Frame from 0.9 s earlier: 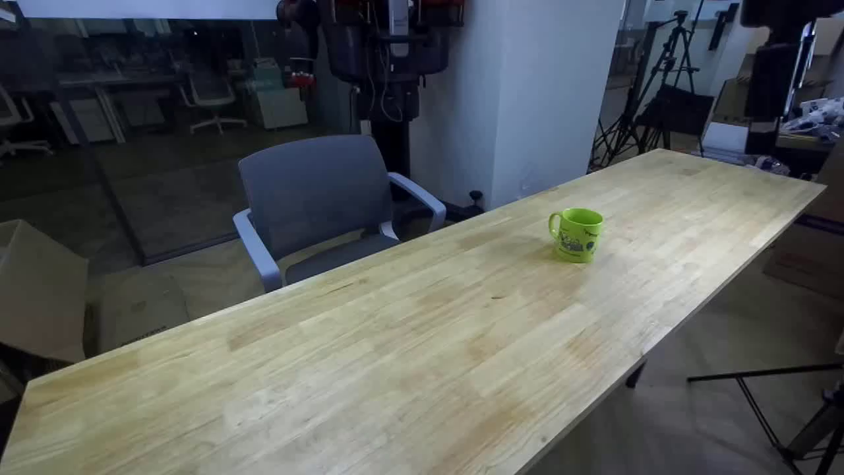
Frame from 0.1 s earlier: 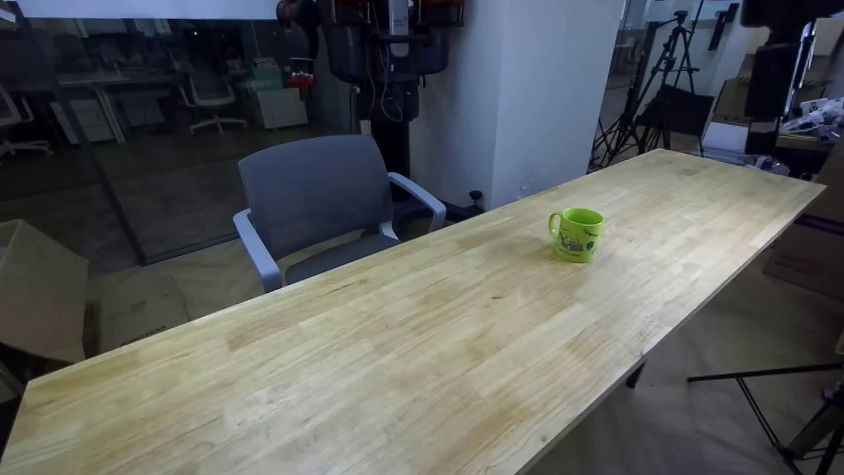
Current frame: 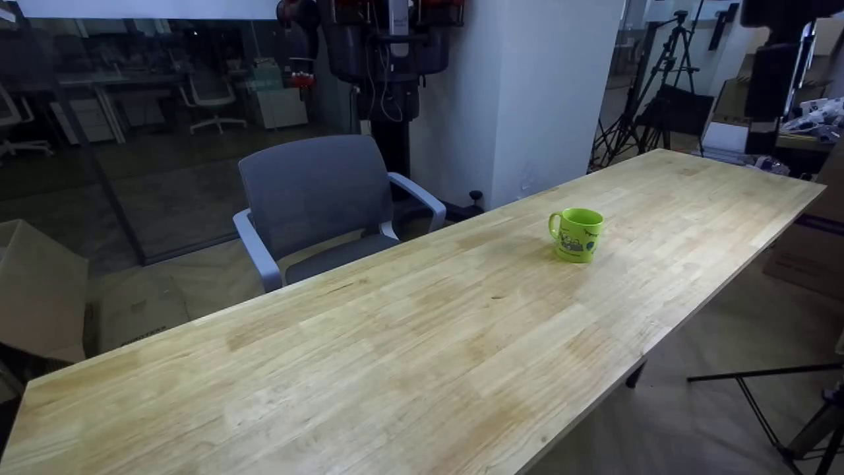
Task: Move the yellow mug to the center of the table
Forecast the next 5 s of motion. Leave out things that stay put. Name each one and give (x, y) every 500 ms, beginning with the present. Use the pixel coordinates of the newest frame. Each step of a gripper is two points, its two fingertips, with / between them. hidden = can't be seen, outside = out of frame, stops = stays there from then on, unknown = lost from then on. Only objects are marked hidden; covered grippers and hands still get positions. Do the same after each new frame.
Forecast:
gripper: (773, 120)/(758, 150) (694, 92)/(668, 118) (635, 79)/(610, 105) (604, 99)/(590, 122) (593, 116)/(585, 134) (612, 134)/(603, 151) (598, 159)/(596, 177) (589, 175)/(590, 192) (597, 188)/(597, 205) (599, 210)/(598, 228) (585, 212)/(585, 229)

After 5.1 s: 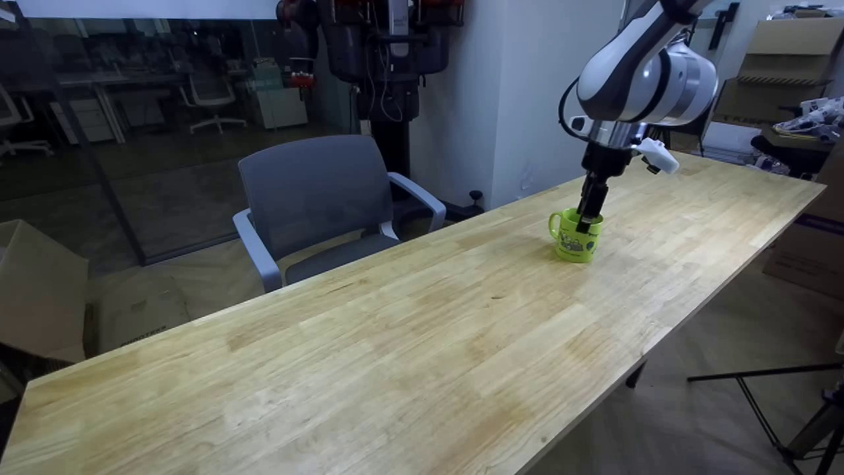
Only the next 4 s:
yellow-green mug: (578, 235) (578, 235) (575, 234) (561, 234) (537, 234) (509, 242) (503, 249) (502, 256) (501, 263)
gripper: (583, 215)/(583, 232) (576, 230)/(576, 244) (573, 236)/(573, 241) (571, 236)/(571, 238) (540, 235)/(540, 237) (507, 243)/(506, 246) (503, 253)/(502, 255) (502, 256)/(500, 259) (501, 246)/(496, 260)

